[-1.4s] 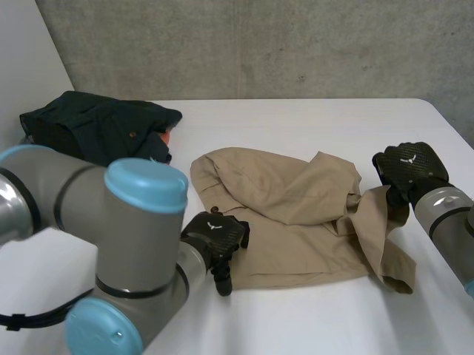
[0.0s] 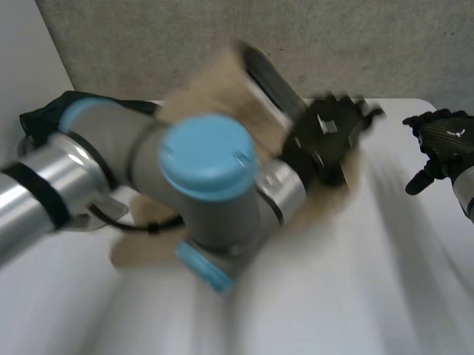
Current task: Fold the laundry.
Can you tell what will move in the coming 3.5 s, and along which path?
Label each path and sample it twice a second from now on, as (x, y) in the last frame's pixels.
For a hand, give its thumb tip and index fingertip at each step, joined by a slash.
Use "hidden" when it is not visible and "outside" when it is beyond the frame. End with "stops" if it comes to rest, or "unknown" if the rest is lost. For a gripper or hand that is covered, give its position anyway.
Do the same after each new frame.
khaki shorts: (237, 163) (254, 240) (244, 238) (247, 221) (232, 138) (224, 120) (233, 172) (241, 213)
left robot hand: (337, 183)/(382, 112) (215, 226)/(246, 147) (175, 296)/(200, 242) (155, 287)/(176, 245) outside outside outside (150, 325)/(176, 274)
right robot hand: (410, 191)/(404, 122) (368, 227)/(333, 169) (350, 240)/(328, 210) (351, 226)/(337, 209) outside outside outside (355, 266)/(320, 226)

